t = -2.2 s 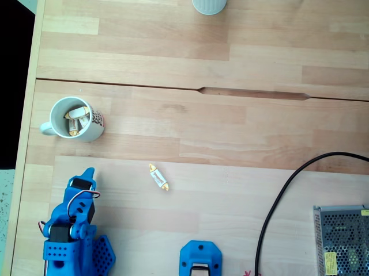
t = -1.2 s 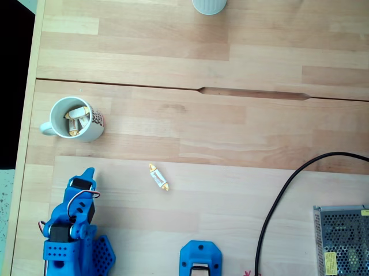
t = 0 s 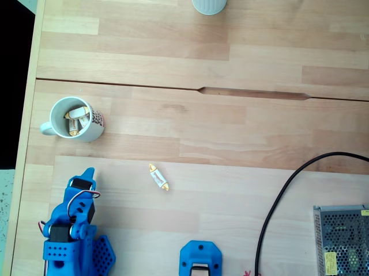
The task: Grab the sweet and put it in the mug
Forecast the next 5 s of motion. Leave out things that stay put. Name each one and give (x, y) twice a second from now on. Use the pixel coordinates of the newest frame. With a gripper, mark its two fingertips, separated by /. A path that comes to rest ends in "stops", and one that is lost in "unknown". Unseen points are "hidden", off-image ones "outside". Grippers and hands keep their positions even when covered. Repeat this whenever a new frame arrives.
gripper: (94, 171)/(94, 170) (94, 171)/(94, 170) (94, 171)/(94, 170) (94, 171)/(94, 170) (92, 169)/(92, 168) (91, 168)/(92, 167) (92, 169)/(92, 168) (92, 169)/(92, 168) (92, 169)/(92, 168) (86, 160)/(86, 160) (81, 146)/(81, 145)

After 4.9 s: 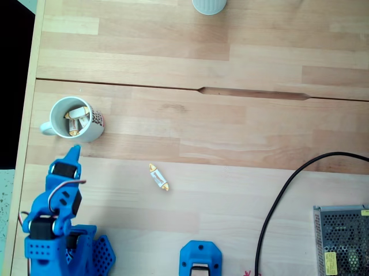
white and gold wrapped sweet: (159, 177) (159, 177) (159, 177) (159, 177) (159, 177) (159, 177) (159, 177) (159, 177) (156, 182) (152, 187) (153, 182)
gripper: (79, 148)/(79, 147) (104, 143)/(105, 142) (119, 180)/(120, 180) (128, 199)/(132, 198) (144, 187)/(155, 186) (143, 181)/(154, 176) (148, 175)/(164, 168) (147, 180)/(162, 171) (146, 182)/(159, 174) (145, 182)/(147, 181) (145, 182)/(147, 181)

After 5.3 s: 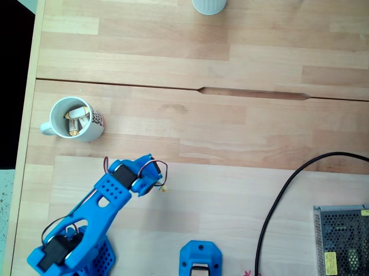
white and gold wrapped sweet: (154, 179) (119, 159) (85, 139) (80, 130) (75, 122) (73, 118) (75, 119) (76, 121) stops
gripper: (151, 172)/(152, 171) (128, 148)/(129, 147) (77, 136)/(77, 135) (76, 116)/(76, 115) (67, 116)/(67, 114) (63, 117)/(63, 115) (67, 119)/(67, 117) (67, 118)/(67, 106) (62, 121)/(62, 121) (88, 174)/(88, 173) (89, 183)/(89, 182)

